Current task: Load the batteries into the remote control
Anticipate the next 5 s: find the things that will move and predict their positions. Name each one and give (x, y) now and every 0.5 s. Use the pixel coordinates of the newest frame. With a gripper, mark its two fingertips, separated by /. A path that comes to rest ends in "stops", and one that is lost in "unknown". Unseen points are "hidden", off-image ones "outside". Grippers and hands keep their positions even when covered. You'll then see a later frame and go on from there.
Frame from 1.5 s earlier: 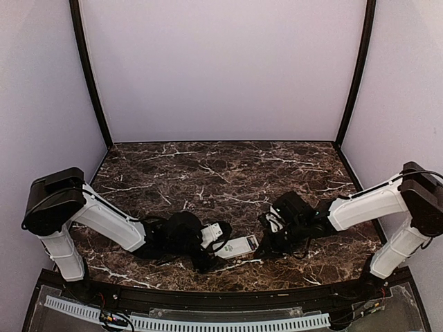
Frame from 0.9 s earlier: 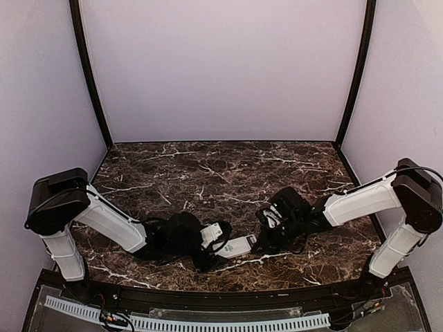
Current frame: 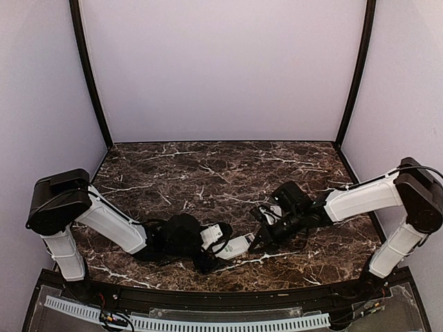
robot's right gripper: (250, 251)/(250, 251) (244, 216)/(247, 209) (256, 238)/(254, 228) (254, 247)/(252, 242) (254, 246)/(253, 243) (254, 247)/(253, 244) (253, 247)/(253, 245) (253, 246)/(252, 245) (245, 241)/(245, 241) (244, 233)/(244, 230) (248, 188)/(256, 184)

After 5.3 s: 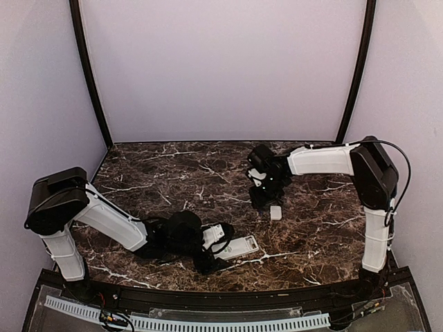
small dark battery: (261, 210) (260, 213) (258, 216) (258, 240) (255, 248) (252, 246) (250, 244) (251, 242) (250, 241) hidden hidden
robot's right gripper: (254, 206)/(264, 202) (258, 214)/(262, 213) (258, 216)/(259, 216) (259, 245)/(260, 245) (255, 253)/(256, 253) (252, 251)/(253, 251) (247, 247)/(253, 247) (246, 234)/(251, 232) (253, 252)/(253, 245) stops

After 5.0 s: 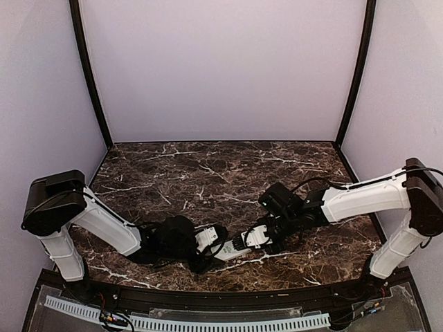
white battery cover: hidden hidden hidden hidden hidden hidden (276, 212) (275, 212) (273, 210) (262, 192) (242, 159)
robot's left gripper: (216, 246)/(223, 263) (216, 246)/(223, 263) (217, 246)/(223, 263) (217, 246)/(224, 262) (217, 246)/(224, 262) (215, 244)/(224, 264) (209, 226)/(223, 252) (206, 226)/(221, 251) (206, 226)/(220, 251) (213, 208)/(230, 230) (211, 169)/(227, 177)
robot's right gripper: (253, 249)/(251, 246) (253, 248)/(252, 245) (251, 247)/(251, 246) (246, 244)/(246, 244) (245, 234)/(245, 233) (257, 222)/(262, 219) (282, 197)/(292, 196) (281, 212)/(285, 211) (279, 212)/(280, 212) (266, 187)/(266, 187) (246, 156)/(247, 156)

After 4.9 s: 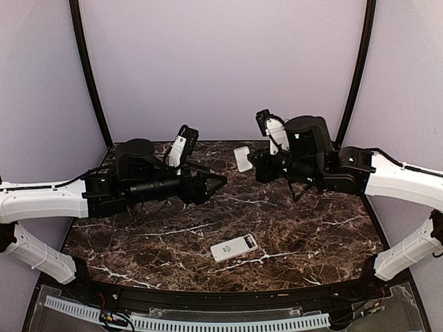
white battery cover: (243, 159) (235, 160) (232, 162) (230, 162) (228, 162) (224, 166) (220, 170) (224, 170) (225, 170) (225, 172) (228, 175)
robot's left gripper: (211, 172)/(227, 181) (216, 158)/(229, 162) (222, 157)/(231, 159) (228, 159)/(231, 160) (227, 159)/(228, 160) (219, 182)/(220, 183) (219, 172)/(219, 173) (228, 171)/(228, 172) stops
robot's right gripper: (249, 156)/(249, 156) (240, 156)/(240, 156) (237, 158)/(237, 158) (234, 159)/(235, 159) (226, 164)/(237, 157) (253, 145)/(262, 127) (243, 148)/(252, 154) (230, 155)/(234, 161) (227, 163)/(228, 165) (221, 166)/(223, 170) (220, 168)/(220, 170)

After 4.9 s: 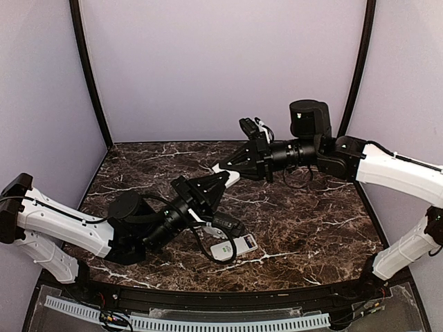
white battery cover: (226, 174) (239, 180) (253, 200) (259, 221) (262, 230) (260, 238) (255, 238) (255, 208) (266, 176) (267, 168) (267, 168)
robot's left gripper: (227, 172)/(228, 173) (225, 167)/(231, 185) (218, 186)/(232, 221) (207, 234)/(221, 259) (214, 241)/(225, 265) (217, 244)/(225, 263) (218, 243)/(227, 263) (227, 216)/(235, 230) (242, 180)/(246, 190) (262, 187)/(263, 197) (258, 182)/(260, 190)
robot's right gripper: (220, 168)/(220, 170) (226, 171)/(227, 173) (248, 192)/(249, 193) (255, 219)/(256, 220) (257, 222)/(258, 223) (256, 231)/(257, 231) (250, 231)/(250, 232) (251, 204)/(251, 204) (267, 165)/(266, 165) (265, 160)/(264, 159) (266, 160)/(266, 159)

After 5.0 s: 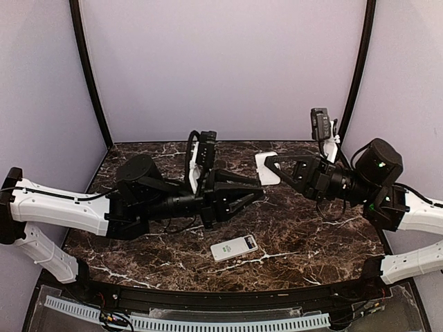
white battery cover: (267, 168) (264, 169) (265, 170) (263, 170) (252, 172) (246, 188) (247, 190) stops
robot's left gripper: (260, 183)/(261, 190) (258, 178)/(262, 191) (261, 183)/(262, 186) (261, 183)/(262, 183) (249, 183)/(249, 184) (243, 199)/(243, 200) (243, 201)/(243, 201) (244, 202)/(244, 202) stops
robot's right gripper: (266, 160)/(265, 159) (263, 162)/(263, 161) (262, 164)/(261, 163) (263, 164)/(261, 160) (297, 163)/(302, 138) (256, 211)/(255, 163) (253, 207)/(250, 167) (248, 205)/(246, 174) (249, 207)/(246, 174) (248, 205)/(246, 180) (249, 205)/(246, 180)

